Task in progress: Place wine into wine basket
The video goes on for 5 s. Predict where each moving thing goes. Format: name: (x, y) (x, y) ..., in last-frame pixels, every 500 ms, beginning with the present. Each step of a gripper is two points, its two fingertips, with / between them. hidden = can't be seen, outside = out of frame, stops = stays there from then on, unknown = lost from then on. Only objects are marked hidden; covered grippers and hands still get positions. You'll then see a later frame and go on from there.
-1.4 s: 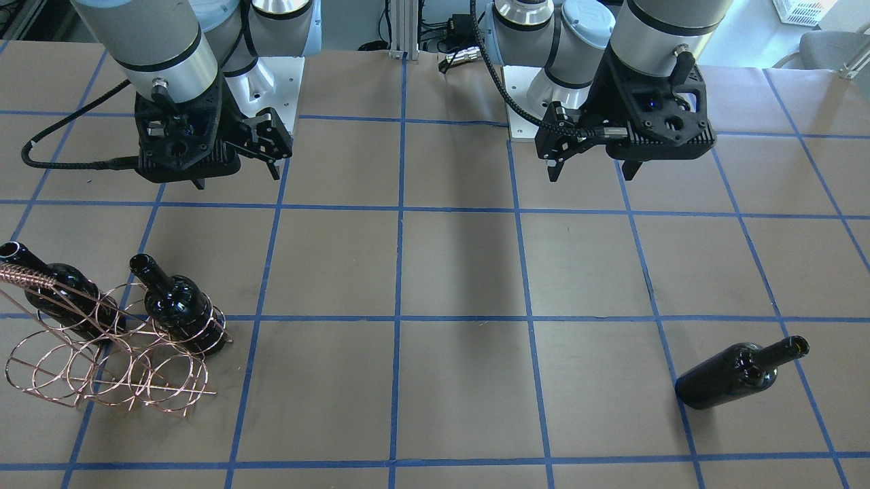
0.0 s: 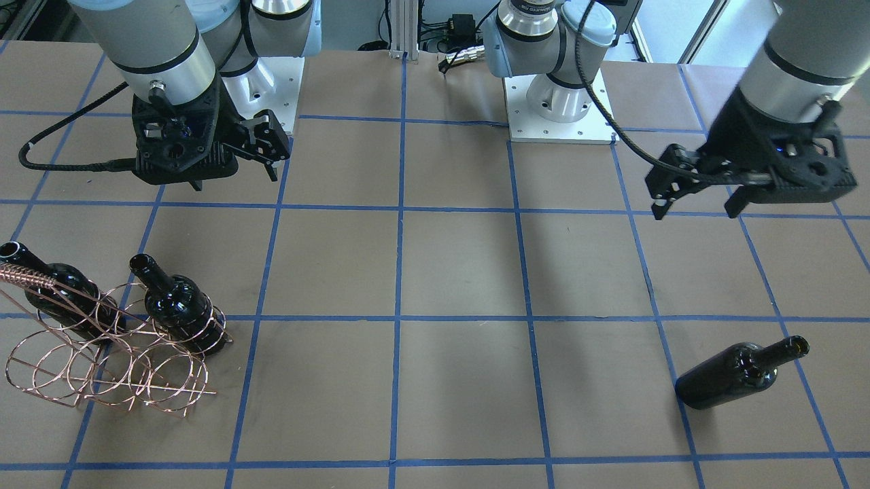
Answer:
dark wine bottle: (734, 374) (734, 374) (734, 374) (734, 374) (734, 374) (734, 374) (734, 374) (736, 373) (703, 357) (634, 327) (552, 296)
robot's left gripper: (724, 214)/(658, 216) (798, 267)/(735, 271) (806, 328)/(746, 331) (811, 348)/(755, 352) (806, 355)/(756, 358) (802, 357)/(758, 360) (797, 359)/(761, 361) (790, 360)/(767, 361) (784, 353)/(762, 354) (674, 306)/(651, 307) (553, 254)/(531, 259)

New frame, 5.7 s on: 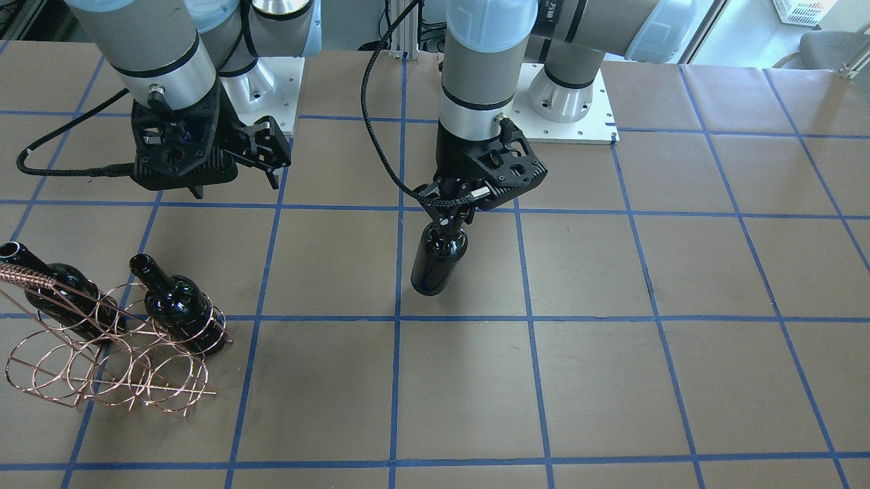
dark wine bottle: (439, 253) (435, 250) (432, 248) (429, 246) (425, 244) stops
robot's left gripper: (463, 220)/(446, 229) (451, 217)/(435, 226) (448, 216)/(431, 226) (443, 213)/(426, 223) (440, 212)/(423, 221) (438, 210)/(421, 219) (444, 206)/(415, 221) (466, 202)/(424, 220) (571, 188)/(520, 194) (658, 180)/(602, 179) (673, 177)/(615, 174)
robot's right gripper: (275, 184)/(206, 192) (275, 183)/(205, 191) (273, 183)/(203, 191) (273, 183)/(202, 190) (271, 185)/(200, 193) (271, 185)/(201, 193) (272, 186)/(201, 194) (272, 185)/(202, 193) (264, 186)/(194, 193) (315, 174)/(248, 181) (396, 159)/(333, 164)

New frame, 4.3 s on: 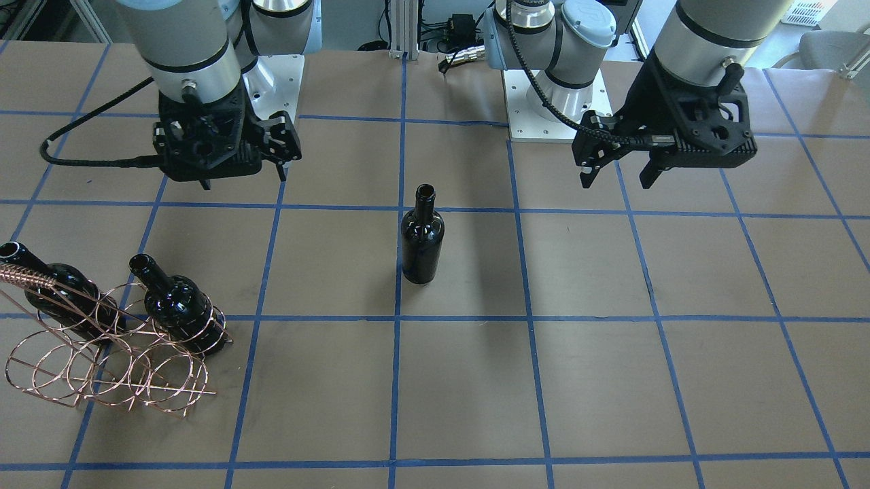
robot's left gripper: (637, 184)/(583, 183) (674, 178)/(616, 174) (672, 176)/(614, 172) (667, 173)/(609, 168) (664, 162)/(601, 155) (656, 150)/(588, 140) (662, 146)/(592, 138) stops
robot's right gripper: (280, 177)/(211, 184) (366, 168)/(301, 174) (431, 160)/(371, 162) (453, 198)/(398, 198) (446, 213)/(394, 215) (443, 214)/(401, 215) (440, 214)/(404, 216) (424, 215)/(424, 215) (429, 215)/(426, 215) (451, 208)/(401, 214) (445, 201)/(394, 206)

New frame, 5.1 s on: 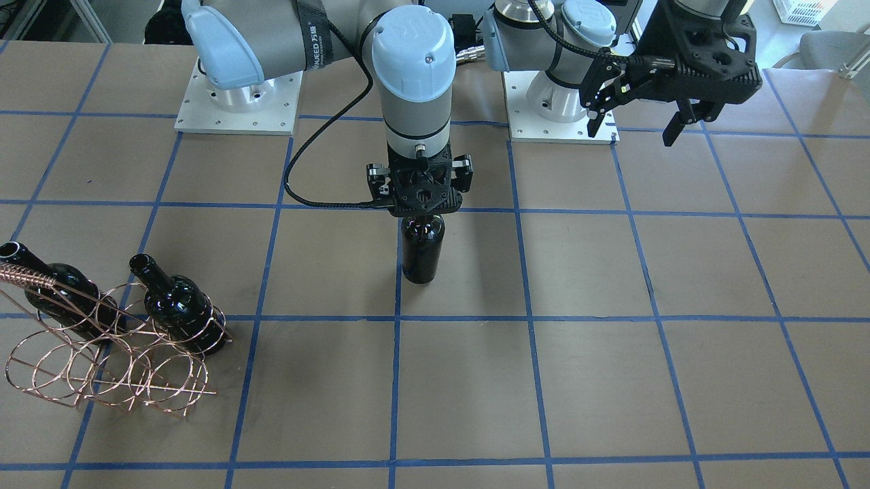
dark wine bottle: (423, 242) (414, 245) (404, 249) (325, 233) (225, 212) (125, 190) (93, 234) (92, 259) (94, 277) (97, 280) (104, 285)
robot's right gripper: (444, 201)/(396, 206) (431, 207)/(411, 209) (418, 212)/(398, 213) (343, 195)/(321, 196) (217, 151)/(192, 152) (110, 144)/(83, 147) (71, 180)/(41, 184) (65, 217)/(35, 221) (71, 231)/(42, 236) (76, 236)/(47, 241) (81, 246)/(53, 251)

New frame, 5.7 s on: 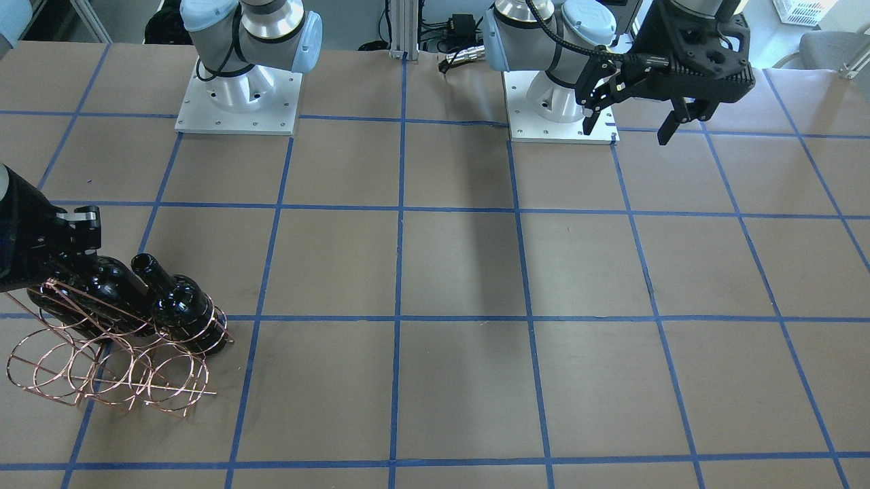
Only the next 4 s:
robot's right gripper: (92, 255)/(66, 260) (97, 259)/(71, 264) (103, 262)/(78, 268) (110, 262)/(86, 267) (111, 247)/(61, 257) (101, 209)/(19, 217) (158, 211)/(83, 202) (225, 207)/(151, 202) (256, 204)/(183, 202)

